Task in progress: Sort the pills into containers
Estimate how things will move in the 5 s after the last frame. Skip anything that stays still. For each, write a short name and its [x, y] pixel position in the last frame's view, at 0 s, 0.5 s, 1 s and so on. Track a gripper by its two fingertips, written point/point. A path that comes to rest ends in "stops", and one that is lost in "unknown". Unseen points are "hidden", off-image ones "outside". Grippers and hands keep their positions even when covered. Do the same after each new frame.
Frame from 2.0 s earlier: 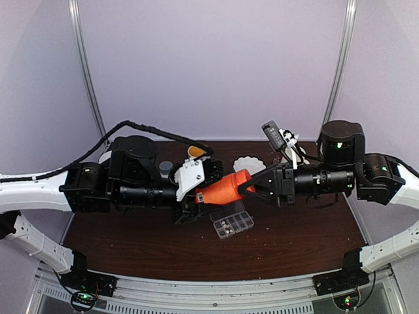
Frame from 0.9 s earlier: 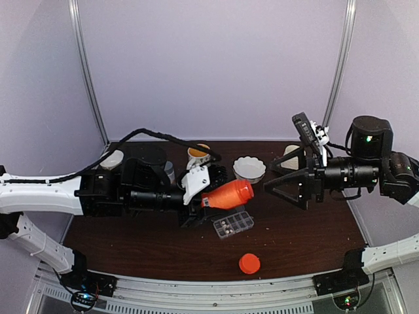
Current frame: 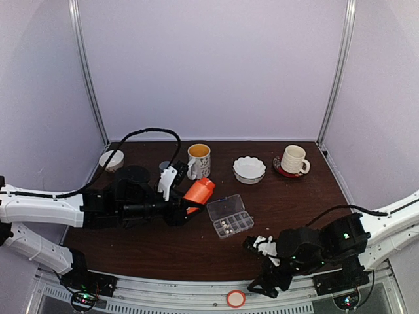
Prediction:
orange pill bottle: [198, 195] [191, 196] [183, 199] [183, 200] [183, 200] [182, 200] [181, 199] [181, 199] [182, 199] [181, 206] [183, 207]
orange bottle cap: [236, 299] hidden hidden [231, 293] [245, 241] [250, 210] [253, 212] [256, 216] [262, 218] stops
robot's left gripper: [192, 198]/[202, 206] [185, 193]/[195, 201] [178, 201]/[188, 209] [178, 201]/[188, 209] [179, 202]/[188, 211] [179, 201]/[187, 210] [178, 201]/[186, 209] [178, 201]/[186, 210] [179, 201]/[187, 210] [177, 205]/[185, 214] [181, 208]/[189, 217]
robot's right gripper: [249, 290]/[261, 268] [225, 306]/[239, 283] [232, 310]/[241, 293] [231, 300]/[238, 287] [241, 246]/[249, 242] [245, 213]/[255, 211] [251, 221]/[261, 216] [243, 219]/[264, 209] [253, 219]/[266, 209] [256, 218]/[261, 214] [224, 209]/[241, 198]

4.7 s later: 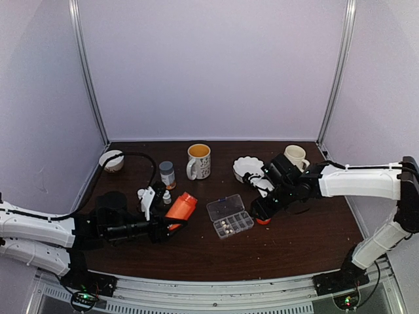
orange pill bottle: [181, 211] [185, 202] [188, 197] [189, 196] [186, 208] [178, 235] [177, 240] stops
robot's left gripper: [177, 212]/[185, 221] [184, 203]/[192, 213] [189, 198]/[195, 209] [188, 195]/[195, 209] [142, 189]/[154, 205] [131, 198]/[147, 211] [131, 199]/[147, 212] [134, 200]/[150, 212] [138, 198]/[157, 208] [149, 193]/[169, 204] [151, 191]/[171, 203]
robot's right gripper: [250, 215]/[258, 208] [211, 200]/[228, 190] [185, 192]/[200, 189] [186, 189]/[197, 187] [182, 205]/[194, 196] [172, 239]/[181, 227] [168, 249]/[185, 227] [178, 231]/[201, 204] [225, 210]/[253, 191] [267, 210]/[291, 203] [257, 217]/[276, 210]

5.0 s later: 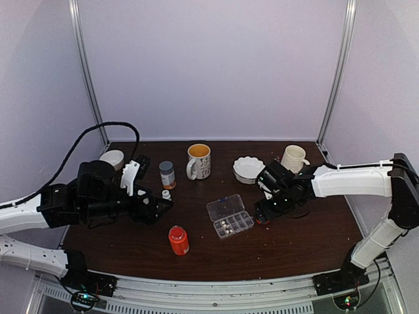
orange bottle cap: [263, 217] hidden hidden [244, 158] [214, 165] [202, 166] [199, 166] [174, 181] [167, 209] [176, 231] hidden
robot's left gripper: [151, 192]/[172, 203] [151, 190]/[171, 203] [154, 190]/[173, 205] [174, 153]/[187, 189] [194, 141]/[204, 185] [198, 148]/[206, 187] [198, 151]/[204, 180] [166, 156]/[175, 178] [156, 208]/[166, 219] [176, 225]/[187, 236] [174, 229]/[185, 240]
robot's right gripper: [257, 217]/[276, 209] [256, 220]/[271, 213] [257, 211]/[269, 206] [240, 159]/[246, 160] [209, 166]/[209, 168] [202, 165]/[201, 168] [196, 166]/[197, 169] [212, 176]/[222, 170] [194, 249]/[212, 223] [188, 260]/[205, 234] [184, 260]/[201, 234]

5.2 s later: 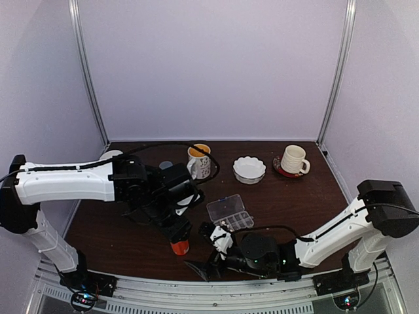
orange pill bottle: [179, 240] [179, 240] [179, 240] [179, 240] [179, 240] [178, 240] [177, 240] [179, 241] [181, 241] [181, 241] [189, 242]
robot's right gripper: [185, 261]/[202, 235] [188, 263]/[204, 237] [188, 264]/[204, 237] [188, 264]/[204, 238] [188, 265]/[204, 239] [187, 265]/[203, 239] [187, 265]/[203, 238] [185, 265]/[202, 240] [180, 259]/[198, 237] [176, 247]/[190, 233] [179, 243]/[190, 232]

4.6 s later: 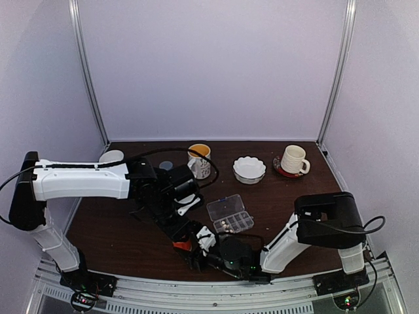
orange pill bottle: [181, 241] [192, 243] [203, 244] [208, 245] [206, 244] [207, 243] [210, 245] [211, 241] [219, 229] [227, 216] [227, 217]
orange bottle cap: hidden hidden [202, 235] [202, 235] [200, 234] [198, 234] [198, 233] [197, 226] [203, 216] [212, 205] [211, 208]
robot's left gripper: [175, 230]/[186, 240] [180, 230]/[191, 240] [197, 231]/[208, 240] [198, 231]/[208, 240] [197, 231]/[207, 240] [196, 233]/[204, 241] [200, 229]/[201, 240] [204, 225]/[194, 247] [189, 180]/[192, 217] [185, 176]/[199, 187] [197, 195]/[216, 197]
robot's right gripper: [176, 246]/[189, 232] [185, 245]/[196, 233] [203, 247]/[212, 236] [204, 254]/[222, 233] [203, 255]/[214, 241] [209, 258]/[216, 245] [214, 261]/[215, 249] [220, 263]/[216, 252] [222, 243]/[224, 228] [230, 233]/[236, 217] [229, 237]/[235, 219]

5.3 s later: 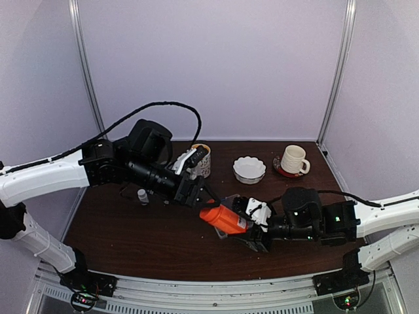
orange pill bottle: [225, 219] [223, 218] [218, 228] [217, 236] [219, 225] [230, 214] [233, 214] [230, 217] [227, 220] [220, 229] [213, 240]
orange bottle cap: [209, 211] [207, 209] [203, 216] [201, 221] [204, 209] [214, 202] [216, 203] [212, 207] [209, 210] [203, 217] [194, 225]
robot's left gripper: [201, 202]/[219, 203] [205, 208]/[216, 208] [204, 214]/[210, 219] [207, 213]/[197, 234] [191, 174]/[188, 213] [187, 195]/[200, 198] [202, 208]/[217, 203] [208, 212]/[221, 207] [207, 214]/[216, 213] [206, 216]/[207, 226] [202, 219]/[189, 240]
robot's right gripper: [230, 235]/[236, 218] [227, 234]/[234, 216] [225, 247]/[227, 231] [224, 258]/[220, 245] [224, 249]/[222, 234] [233, 231]/[238, 213] [234, 231]/[241, 212] [231, 236]/[238, 217] [231, 237]/[237, 218] [225, 252]/[227, 236] [220, 259]/[215, 248]

